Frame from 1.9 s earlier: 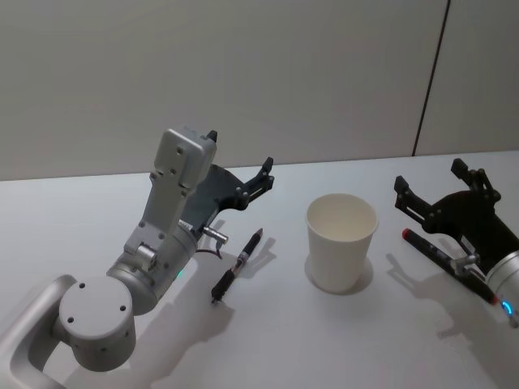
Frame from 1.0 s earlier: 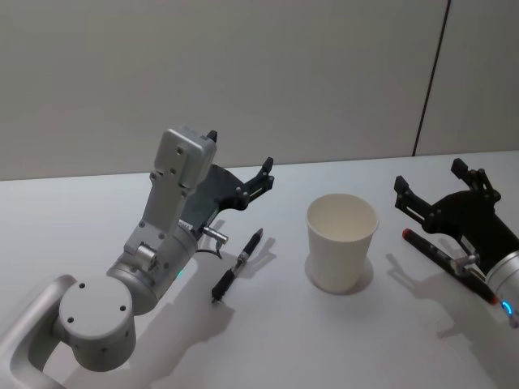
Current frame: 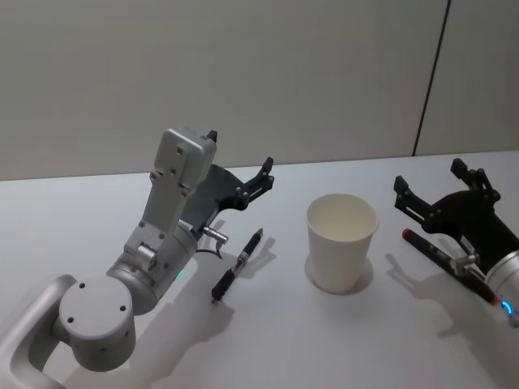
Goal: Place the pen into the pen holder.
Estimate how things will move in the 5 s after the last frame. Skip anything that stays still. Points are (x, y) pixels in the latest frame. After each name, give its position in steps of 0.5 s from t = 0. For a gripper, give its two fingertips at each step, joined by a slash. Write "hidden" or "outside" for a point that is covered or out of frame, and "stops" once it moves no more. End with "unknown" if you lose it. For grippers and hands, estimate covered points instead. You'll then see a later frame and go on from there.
black marker with red ends: (451, 266) (451, 266) (451, 266) (451, 266) (451, 266) (451, 266) (451, 266) (453, 265) (454, 265) (451, 243) (438, 220)
robot's right gripper: (399, 180)/(454, 162) (392, 175)/(444, 154) (399, 188)/(445, 164) (411, 222)/(450, 194) (419, 253)/(455, 225) (417, 260)/(452, 234) (423, 256)/(443, 241) (431, 252)/(438, 247) (431, 252)/(438, 247) (427, 230)/(434, 225) (422, 186)/(429, 181)

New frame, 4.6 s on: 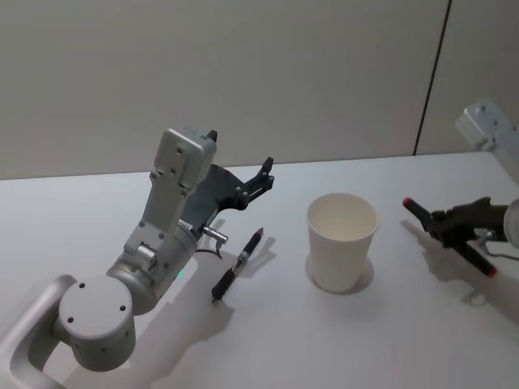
black marker with red ends: (450, 237) (435, 215) (420, 193) (405, 171) (374, 139) (356, 141) (338, 144) (317, 161) (331, 208) (346, 227) (349, 229)
white paper cup: (341, 242) (341, 242) (341, 242) (341, 242) (341, 242) (341, 242) (341, 242) (341, 242) (336, 238) (337, 233) (337, 233)
robot's right gripper: (426, 222)/(433, 217) (421, 175)/(429, 170) (414, 152)/(421, 146) (385, 155)/(392, 149) (355, 122)/(363, 115) (326, 86)/(335, 79) (319, 118)/(327, 111) (299, 146)/(307, 139) (281, 156)/(296, 142) (265, 169)/(302, 135) (313, 158)/(358, 121)

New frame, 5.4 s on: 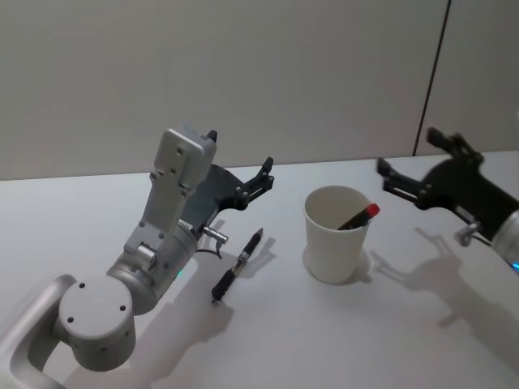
robot's left gripper: (215, 137)/(267, 163) (217, 144)/(268, 172) (214, 188)/(263, 213) (201, 240)/(250, 261) (199, 257)/(248, 276) (201, 266)/(250, 286) (203, 270)/(251, 291) (208, 272)/(250, 292) (211, 274)/(246, 291) (214, 276)/(244, 290) (215, 277)/(241, 289)
robot's right gripper: (379, 162)/(428, 133) (462, 179)/(517, 159) outside outside outside stops

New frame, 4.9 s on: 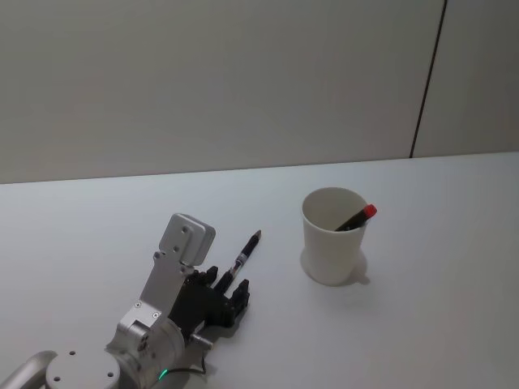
black ballpoint pen: (237, 266) (237, 266) (237, 266) (237, 266) (237, 267) (236, 266) (230, 243) (225, 178) (217, 98) (207, 38) (202, 11)
robot's left gripper: (215, 277)/(241, 289) (217, 278)/(239, 289) (219, 279)/(236, 288) (221, 281)/(234, 287) (222, 282)/(231, 286) (222, 282)/(231, 286) (217, 257)/(226, 261) (211, 195)/(221, 199) (201, 116)/(213, 120) (191, 53)/(204, 58) (186, 31)/(200, 36)
robot's right gripper: outside outside outside outside outside outside outside outside outside outside (498, 86)/outside

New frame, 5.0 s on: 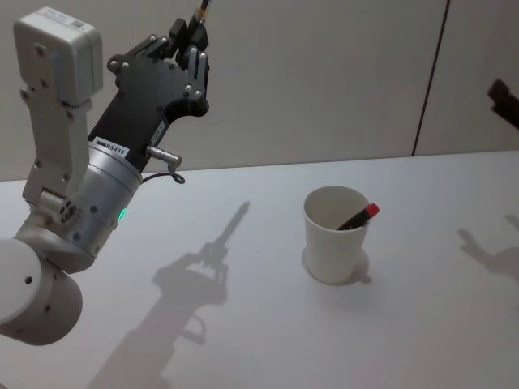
black ballpoint pen: (202, 11) (203, 9) (219, 18) (224, 25) (229, 32) (230, 40) (224, 45) (218, 50) (210, 50) (205, 51) (204, 53)
robot's left gripper: (186, 31)/(200, 36) (188, 29)/(202, 34) (204, 36)/(217, 42) (205, 37)/(218, 43) (214, 51)/(227, 57) (213, 60)/(226, 65) (207, 64)/(220, 70) (202, 66)/(215, 72) (195, 67)/(208, 73) (189, 68)/(202, 74) (187, 71)/(201, 77)
robot's right gripper: (498, 86)/outside (442, 11)/(486, 11) outside/(455, 5) (360, 16)/(394, 32) (288, 3)/(319, 22) outside/(270, 10) (225, 3)/(256, 22) (219, 6)/(252, 26) (218, 6)/(251, 30) outside/(236, 20) outside/(234, 20)

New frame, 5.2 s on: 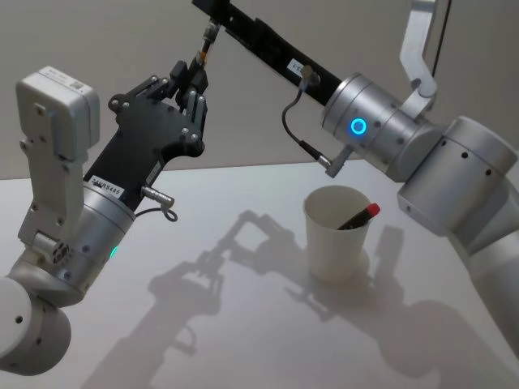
black ballpoint pen: (204, 53) (204, 54) (204, 55) (204, 55) (205, 55) (208, 57) (208, 57) (247, 22) (299, 9) (335, 35) (361, 74)
robot's left gripper: (187, 71)/(200, 77) (187, 72)/(200, 77) (187, 72)/(200, 78) (187, 72)/(200, 78) (187, 72)/(200, 78) (180, 66)/(210, 79) (165, 60)/(225, 86) (161, 59)/(229, 88) stops
robot's right gripper: outside/(233, 21) (207, 1)/(226, 16) (217, 8)/(222, 13) (217, 9)/(222, 13) (217, 9)/(222, 13) (217, 9)/(223, 14) (217, 9)/(222, 13) outside outside outside (352, 41)/(360, 37)

